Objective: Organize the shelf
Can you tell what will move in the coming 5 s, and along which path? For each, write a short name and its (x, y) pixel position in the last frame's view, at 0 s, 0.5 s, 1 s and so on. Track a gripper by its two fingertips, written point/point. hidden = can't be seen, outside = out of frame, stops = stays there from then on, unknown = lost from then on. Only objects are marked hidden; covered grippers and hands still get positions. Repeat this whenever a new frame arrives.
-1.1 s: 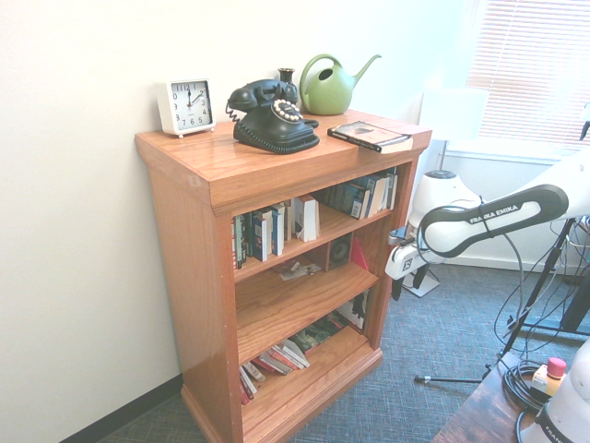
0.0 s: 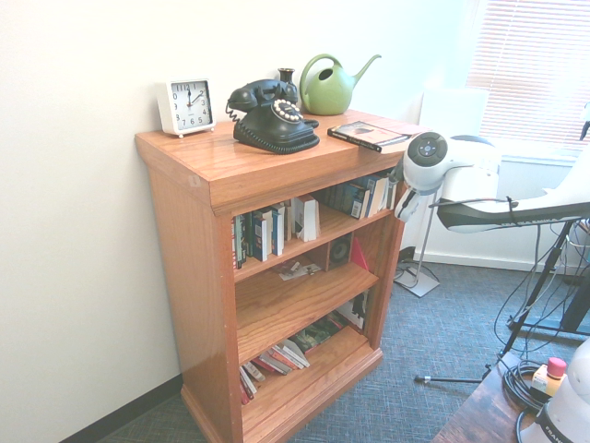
black paperback book: (370, 137) (370, 137) (370, 137) (370, 137) (370, 137) (370, 137) (369, 133) (391, 145) (419, 161) (415, 191) (392, 229)
robot gripper: (402, 218)/(418, 196) (394, 181)/(403, 152) (388, 165)/(396, 136) (386, 161)/(394, 132) (385, 156)/(392, 128) (386, 146)/(388, 138) (385, 141)/(387, 134) (403, 153)/(407, 146) (426, 169)/(431, 163) (421, 198)/(427, 193) (397, 235)/(403, 231)

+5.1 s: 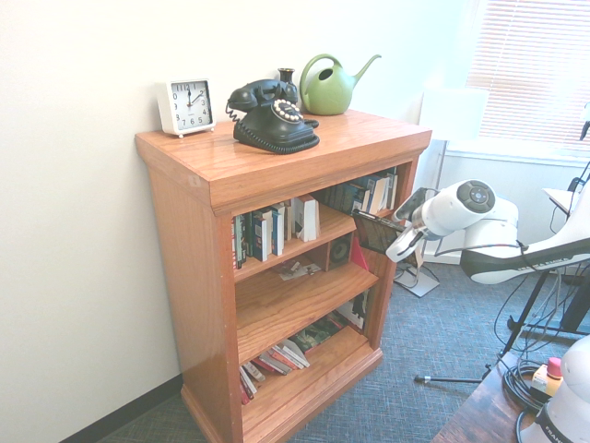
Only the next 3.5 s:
black paperback book: (387, 237) (366, 228) (350, 225) (338, 222) (334, 220) (329, 217) stops
robot gripper: (393, 243)/(398, 238) (371, 234)/(376, 230) (353, 230)/(359, 226) (340, 226)/(346, 223) (334, 222)/(341, 218) (328, 218)/(335, 214) (322, 220)/(340, 211) (320, 221)/(343, 210)

